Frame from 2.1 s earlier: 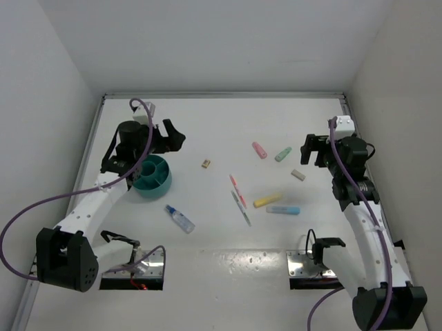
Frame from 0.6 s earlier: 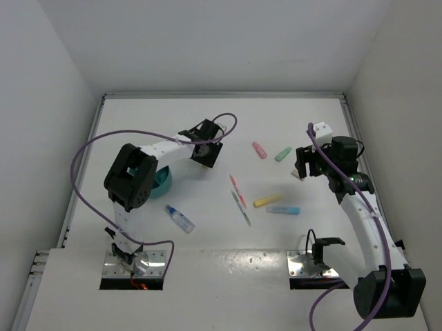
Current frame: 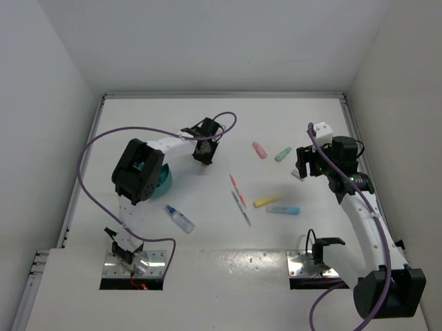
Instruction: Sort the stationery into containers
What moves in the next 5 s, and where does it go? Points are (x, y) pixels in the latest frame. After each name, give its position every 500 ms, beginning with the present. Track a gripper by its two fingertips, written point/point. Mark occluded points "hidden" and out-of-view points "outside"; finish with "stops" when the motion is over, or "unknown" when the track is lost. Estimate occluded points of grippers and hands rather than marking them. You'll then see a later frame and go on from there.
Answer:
small tan eraser: (206, 163) hidden hidden hidden (137, 167) hidden hidden hidden hidden hidden hidden
grey eraser: (298, 175) (298, 175) (298, 175) (298, 175) (298, 175) (298, 175) (298, 175) (298, 175) (292, 173) (227, 157) (171, 146)
robot's left gripper: (204, 161)/(207, 162) (163, 129)/(167, 128) (121, 152)/(123, 150) (129, 161)/(132, 160) (132, 163)/(139, 159) (134, 152)/(142, 148) (151, 151)/(170, 151) (152, 151)/(170, 151) (151, 151)/(170, 150) (118, 149)/(140, 141) (89, 158)/(110, 141)
robot's right gripper: (297, 163)/(315, 157) (298, 163)/(316, 157) (298, 163)/(316, 157) (298, 163)/(316, 157) (297, 163)/(315, 157) (312, 156)/(314, 156) (295, 170)/(303, 165) (292, 175)/(299, 170) (295, 173)/(296, 172) (236, 119)/(237, 117) (166, 144)/(166, 143)

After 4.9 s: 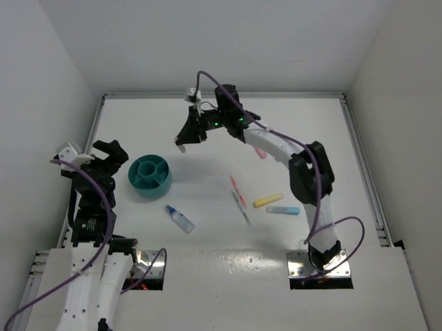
grey eraser: (180, 146) (148, 150) (129, 165) (130, 163) (133, 168) (135, 174) stops
short pink highlighter: (260, 150) hidden (260, 150) (260, 150) (260, 150) (260, 150) (260, 150) (260, 150) (260, 150) (260, 151) (242, 157)
robot's left gripper: (93, 157)/(114, 140) (89, 159)/(109, 141) (90, 158)/(111, 141) (91, 158)/(112, 141) (91, 158)/(112, 141) (91, 158)/(112, 141) (114, 152)/(123, 146) (149, 156)/(149, 156) (139, 157)/(157, 152) stops
robot's right gripper: (177, 141)/(177, 140) (145, 145)/(145, 144) (126, 161)/(125, 160) (126, 158)/(126, 157) (130, 164)/(130, 161) (131, 162)/(131, 162) (159, 119)/(162, 115) (260, 135)/(270, 128) (256, 147)/(265, 141) (259, 147)/(261, 145) (239, 158)/(240, 156)

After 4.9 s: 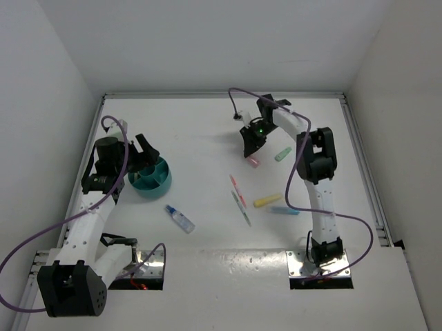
short pink highlighter: (251, 159) (178, 145) (162, 140) (154, 153) (153, 152) (161, 162) (160, 166) stops
short green highlighter: (283, 154) hidden hidden (283, 154) (283, 154) (283, 154) hidden (283, 154) (288, 160) (284, 160) (259, 157)
robot's left gripper: (138, 157)/(157, 152) (128, 154)/(148, 147) (112, 150)/(133, 141) (111, 150)/(132, 141) (111, 150)/(132, 141) (111, 150)/(132, 141) (122, 146)/(122, 146) (120, 156)/(140, 146) stops
robot's right gripper: (246, 156)/(247, 154) (173, 142)/(174, 139) (159, 136)/(159, 134) (151, 149)/(151, 147) (149, 148)/(150, 146) (148, 156)/(150, 146) (170, 127)/(175, 120) (277, 140)/(284, 139) (283, 160)/(294, 161) (282, 163)/(289, 164) (261, 155)/(264, 155)

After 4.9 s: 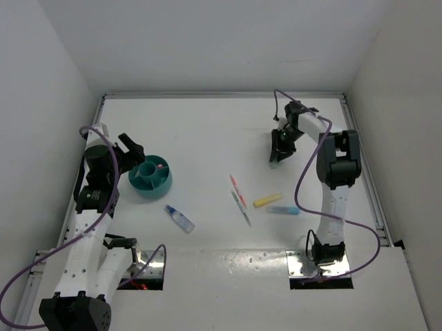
short green highlighter: (275, 160) (196, 144) (168, 140) (153, 147) (149, 150) (151, 155) (152, 159) stops
robot's left gripper: (120, 155)/(140, 146) (118, 156)/(138, 146) (116, 155)/(137, 145) (114, 154)/(135, 144) (114, 154)/(135, 144) (114, 154)/(135, 144) (117, 153)/(132, 146) (150, 153)/(150, 153) (182, 192)/(197, 187) (179, 212)/(194, 204) (166, 218)/(180, 206)
robot's right gripper: (271, 160)/(275, 161) (199, 143)/(200, 140) (167, 141)/(167, 137) (154, 153)/(154, 149) (150, 154)/(150, 151) (152, 158)/(152, 155) (154, 158)/(154, 152) (177, 118)/(184, 109) (239, 175)/(247, 167) (238, 174)/(247, 167) (242, 172)/(252, 166)

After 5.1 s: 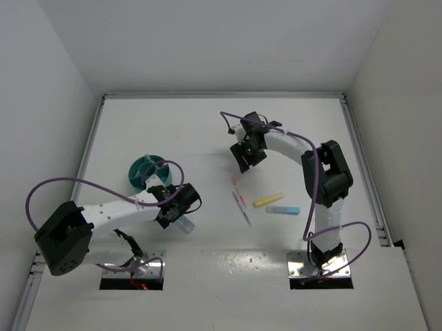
clear bottle with blue cap: (180, 219) (181, 219) (199, 207) hidden (132, 156) (137, 155) (139, 156) hidden hidden (146, 169) (146, 169)
robot's left gripper: (168, 218)/(181, 206) (175, 215)/(182, 210) (195, 199)/(203, 195) (129, 172)/(137, 166) (127, 161)/(134, 155) (130, 157)/(136, 152) (134, 158)/(140, 153) (135, 164)/(143, 157) (134, 157)/(151, 143) (114, 151)/(138, 136) (116, 161)/(141, 149)
robot's right gripper: (243, 171)/(252, 165) (244, 169)/(254, 164) (248, 169)/(248, 169) (246, 173)/(247, 172) (245, 173)/(246, 172) (246, 172)/(247, 171) (247, 171)/(249, 170) (247, 171)/(249, 170) (248, 177)/(252, 174) (233, 186)/(238, 182) (235, 183)/(238, 179)

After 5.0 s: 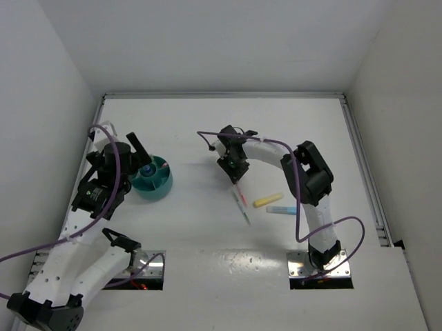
thin pink pen: (239, 190) (212, 170) (159, 172) (137, 175) (136, 179) (137, 184) stops
robot's left gripper: (115, 161)/(140, 149) (105, 166)/(129, 151) (85, 175)/(106, 154) (83, 175)/(102, 155) (83, 176)/(102, 155) (94, 164)/(94, 164) (92, 170)/(109, 154) stops
robot's right gripper: (235, 182)/(237, 180) (214, 171)/(214, 171) (143, 161)/(143, 161) (129, 169)/(129, 169) (130, 175)/(130, 169) (139, 157)/(139, 157) (225, 174)/(230, 166) (237, 202)/(244, 194) (234, 204)/(240, 198) (238, 202)/(239, 202) (237, 201)/(237, 201)

